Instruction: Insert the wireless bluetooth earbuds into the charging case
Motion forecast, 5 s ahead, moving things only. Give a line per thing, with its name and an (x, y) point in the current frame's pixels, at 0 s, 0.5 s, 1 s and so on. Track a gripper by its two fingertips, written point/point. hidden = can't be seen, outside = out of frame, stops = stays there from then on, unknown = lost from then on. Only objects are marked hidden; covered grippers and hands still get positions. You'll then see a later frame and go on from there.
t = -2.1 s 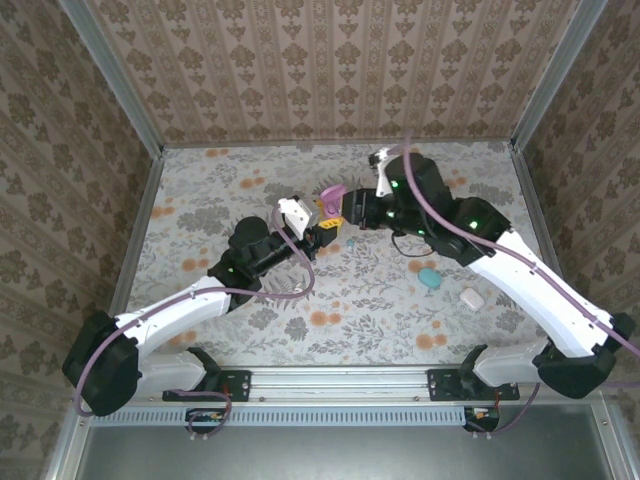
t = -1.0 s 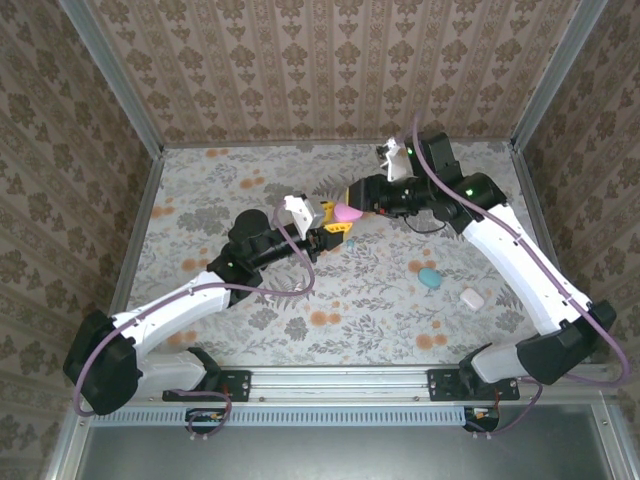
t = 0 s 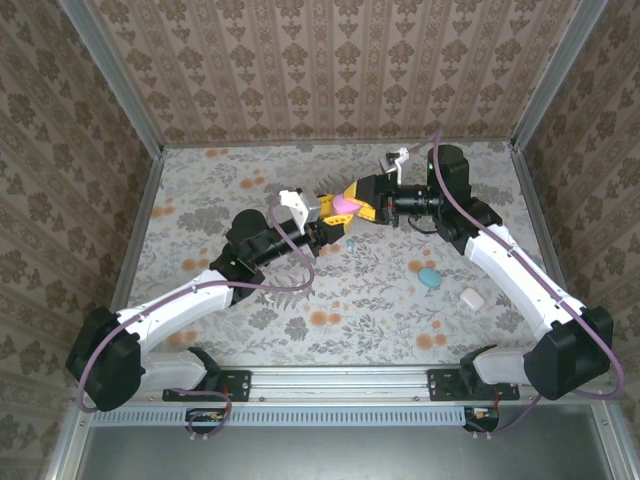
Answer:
pink charging case: (346, 204) (359, 201) (373, 198) (381, 211) (389, 224) (397, 237) (398, 238) (395, 237) stops
robot's left gripper: (344, 204)/(350, 215) (343, 203)/(352, 217) (336, 200)/(353, 222) (320, 199)/(339, 220) (310, 203)/(331, 222) stops
robot's right gripper: (345, 195)/(348, 205) (348, 198)/(350, 205) (375, 190)/(378, 197) (391, 221)/(396, 226) (391, 223)/(397, 228) (394, 228)/(405, 235) (399, 233)/(413, 242) (384, 237)/(398, 247) (390, 233)/(407, 242) (420, 255)/(439, 268) (407, 274)/(426, 284)

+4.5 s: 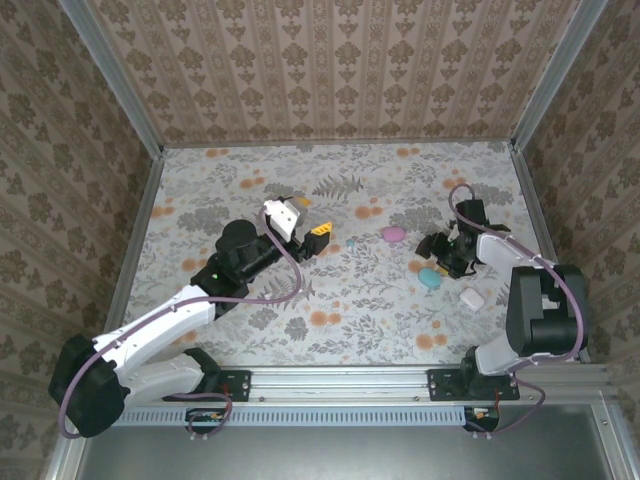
blue charging case: (429, 277) (423, 279) (419, 281) (421, 282) (422, 281) hidden (371, 233) (360, 231) (360, 218) (359, 206) (359, 198)
robot's left gripper: (309, 203)/(330, 223) (308, 202)/(329, 222) (308, 202)/(329, 221) (308, 202)/(329, 221) (308, 202)/(329, 221) (297, 196)/(317, 206) (329, 202)/(344, 204) (348, 224)/(360, 227) (359, 225)/(363, 226) (352, 203)/(355, 202) (352, 196)/(355, 194)
robot's right gripper: (420, 255)/(439, 268) (407, 274)/(426, 285) (407, 281)/(429, 287) (412, 280)/(430, 285) (413, 280)/(428, 284) (387, 252)/(401, 250) (360, 244)/(369, 232) (355, 238)/(363, 225) (353, 234)/(362, 221) (364, 235)/(380, 216) (354, 213)/(369, 191)

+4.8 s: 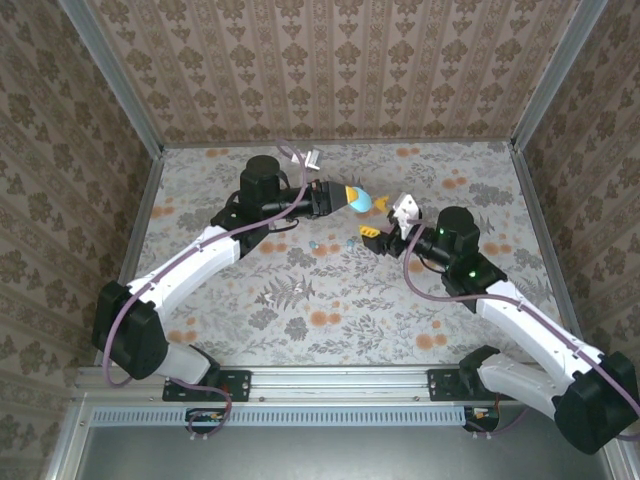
blue charging case: (359, 199) (358, 196) (357, 192) (356, 189) (349, 213) (347, 218) (347, 219) (347, 218) (348, 216) (348, 214) (345, 209)
robot's left gripper: (353, 198)/(356, 196) (352, 195)/(354, 193) (352, 194)/(354, 192) (329, 190)/(340, 198) (331, 212)/(336, 236) (338, 216)/(340, 238) (341, 213)/(343, 235) (343, 216)/(345, 234) (344, 218)/(346, 231) (344, 213)/(346, 225) (337, 205)/(342, 216)
robot's right gripper: (359, 226)/(375, 204) (351, 210)/(364, 191) (352, 205)/(362, 190) (355, 199)/(362, 187) (350, 223)/(352, 211) (350, 228)/(351, 216) (350, 229)/(351, 217) (350, 228)/(351, 215) (350, 228)/(351, 215) (350, 229)/(355, 205) (351, 209)/(361, 192)

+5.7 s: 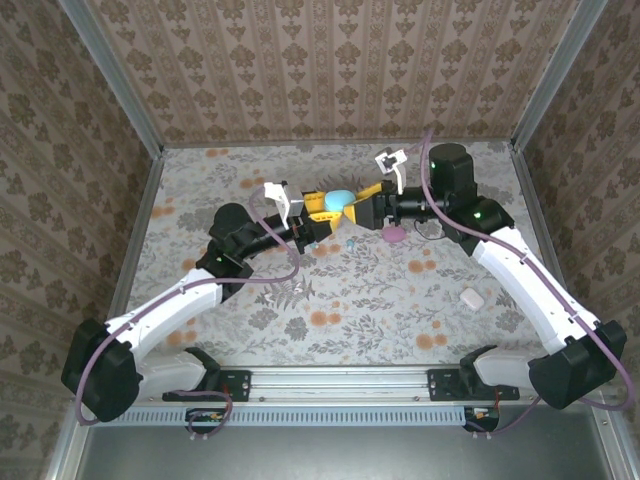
robot's right gripper: (345, 209)/(355, 199) (344, 198)/(354, 187) (345, 209)/(354, 193) (345, 206)/(355, 190) (344, 198)/(356, 182) (343, 179)/(358, 167) (356, 159)/(371, 160) (345, 207)/(355, 192) (341, 212)/(351, 195) (338, 201)/(348, 187) (337, 189)/(349, 178)

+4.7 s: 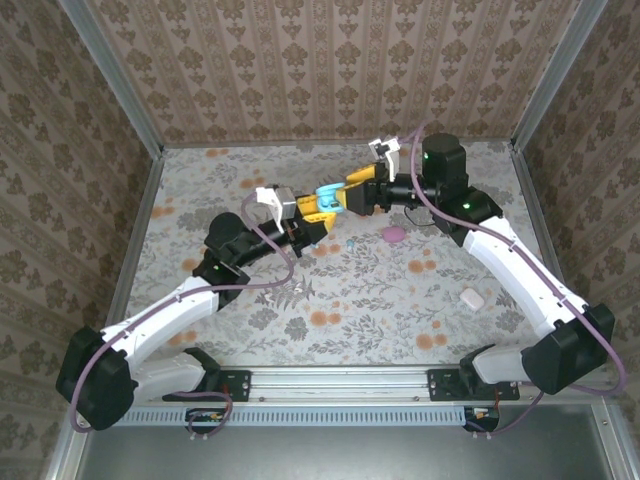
blue charging case: (331, 198) (331, 195) (326, 193) (319, 194) stops
robot's left gripper: (328, 203)/(333, 213) (328, 204)/(334, 213) (325, 201)/(331, 210) (312, 203)/(319, 213) stops
robot's right gripper: (337, 193)/(348, 180) (337, 186)/(348, 175) (348, 182)/(359, 174) (360, 206)/(371, 210) (344, 235)/(354, 236) (342, 241)/(352, 241) (350, 244)/(356, 243) (364, 259)/(372, 258) stops

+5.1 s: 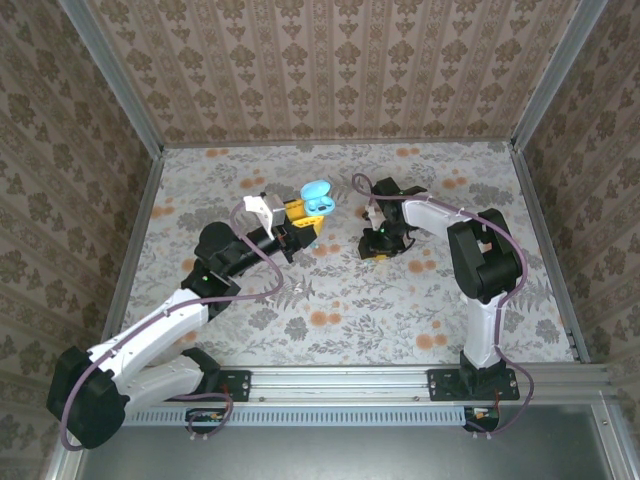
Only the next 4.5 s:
blue charging case: (317, 198) (317, 198) (317, 198) (318, 198) (318, 198) (319, 199) (321, 198) (327, 200) (332, 202) (334, 202)
robot's left gripper: (314, 207)/(321, 216) (315, 207)/(321, 216) (315, 207)/(321, 216) (315, 207)/(322, 216) (315, 207)/(322, 216) (316, 207)/(323, 217) (317, 207)/(324, 215) (324, 209)/(332, 216) (329, 210)/(336, 218) (330, 210)/(338, 218)
robot's right gripper: (364, 259)/(373, 258) (364, 259)/(374, 259) (363, 262)/(372, 261) (361, 262)/(371, 261) (358, 256)/(367, 254) (360, 259)/(368, 258) (364, 246)/(371, 245) (369, 204)/(377, 203) (355, 199)/(364, 197) (348, 200)/(357, 198)

